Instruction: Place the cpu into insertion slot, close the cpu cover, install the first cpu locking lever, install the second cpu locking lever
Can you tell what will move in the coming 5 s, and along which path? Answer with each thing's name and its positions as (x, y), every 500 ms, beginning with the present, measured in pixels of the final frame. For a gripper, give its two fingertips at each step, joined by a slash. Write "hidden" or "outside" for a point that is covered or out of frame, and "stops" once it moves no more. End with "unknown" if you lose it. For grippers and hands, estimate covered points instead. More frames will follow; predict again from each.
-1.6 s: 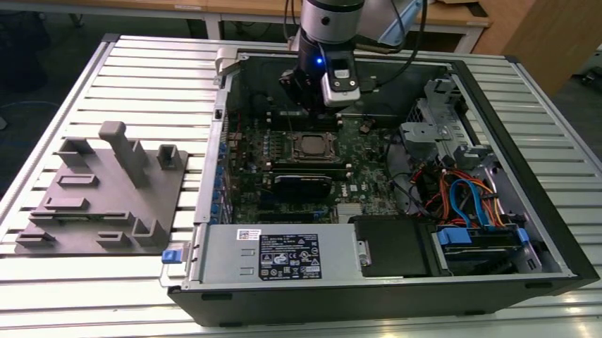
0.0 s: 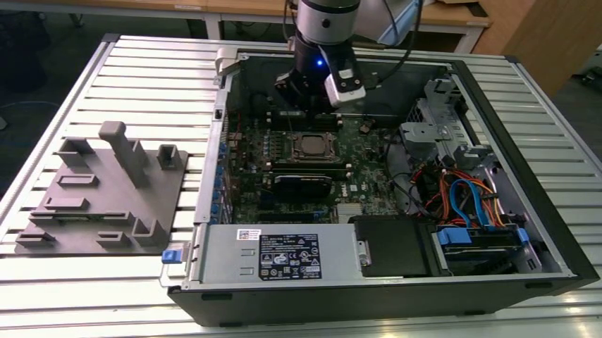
black robot gripper: (309, 119)/(313, 117) (307, 119)/(311, 117) (301, 120)/(305, 118) (293, 120)/(296, 118) (288, 119)/(292, 117) (283, 119)/(287, 117) (279, 119)/(283, 117) stops

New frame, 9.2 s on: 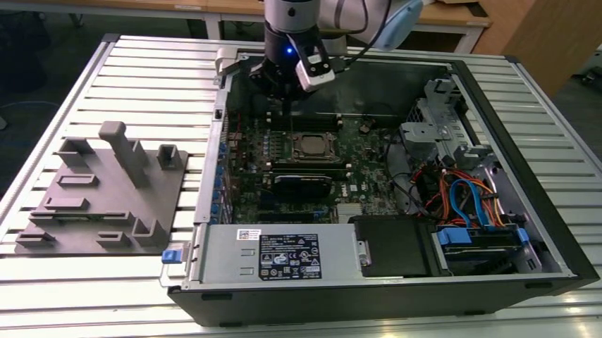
metal cpu locking lever: (292, 122) (294, 121) (299, 122) (309, 125) stops
black robot gripper: (284, 112)/(288, 110) (288, 113)/(292, 111) (291, 113)/(295, 111) (292, 114)/(295, 112) (292, 115)/(296, 113) (293, 116)/(297, 114) (295, 116)/(299, 115) (297, 117)/(301, 115) (299, 118)/(303, 116) stops

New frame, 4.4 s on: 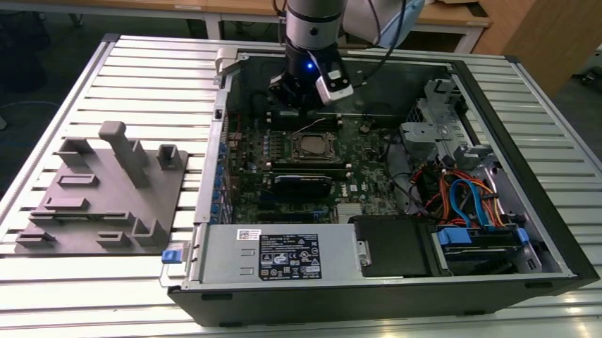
black robot gripper: (301, 118)/(305, 116) (302, 118)/(306, 116) (304, 118)/(308, 116) (305, 118)/(309, 116) (307, 118)/(310, 116) (307, 118)/(311, 116) (309, 118)/(312, 116) (309, 118)/(313, 116) (309, 118)/(313, 116) (312, 119)/(316, 117) (315, 119)/(319, 117)

